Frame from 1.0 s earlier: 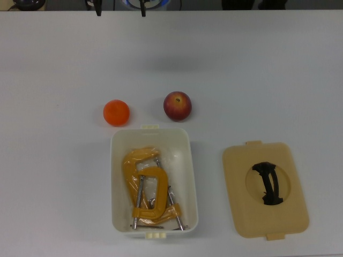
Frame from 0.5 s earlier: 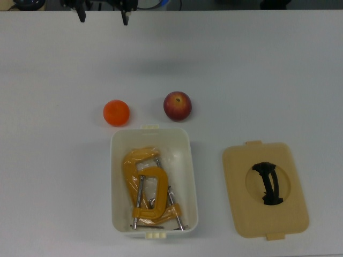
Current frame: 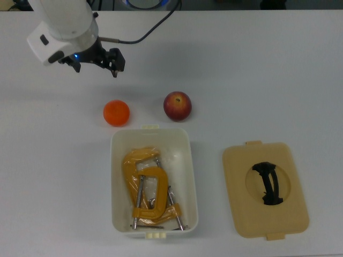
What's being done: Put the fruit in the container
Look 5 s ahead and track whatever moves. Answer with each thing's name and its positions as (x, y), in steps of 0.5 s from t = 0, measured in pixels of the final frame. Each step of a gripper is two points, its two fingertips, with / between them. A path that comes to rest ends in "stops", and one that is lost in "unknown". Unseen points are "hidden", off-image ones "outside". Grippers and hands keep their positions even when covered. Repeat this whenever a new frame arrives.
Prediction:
orange: (116, 113) (116, 113) (116, 113) (112, 110) (106, 110) (128, 140) (132, 179) stops
red apple: (177, 106) (177, 106) (177, 106) (177, 106) (177, 106) (177, 106) (177, 106) (177, 106) (177, 106) (176, 108) (161, 102)
gripper: (80, 70)/(114, 74) (89, 95)/(121, 101) (106, 109)/(136, 116) (100, 111)/(125, 118) (88, 100)/(119, 108) (110, 140)/(145, 145) (113, 123)/(153, 128) (156, 91)/(188, 84) (166, 99)/(194, 91) (163, 108)/(187, 101) (145, 101)/(175, 96)

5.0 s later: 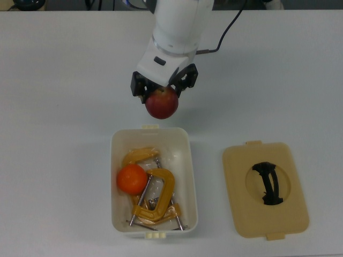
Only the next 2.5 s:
red apple: (161, 102) (154, 130) (159, 153) (169, 156) stops
gripper: (145, 101)/(175, 96) (136, 130)/(171, 131) (128, 137)/(167, 142) (118, 78)/(155, 87) (112, 22)/(152, 30) (112, 22)/(152, 26)

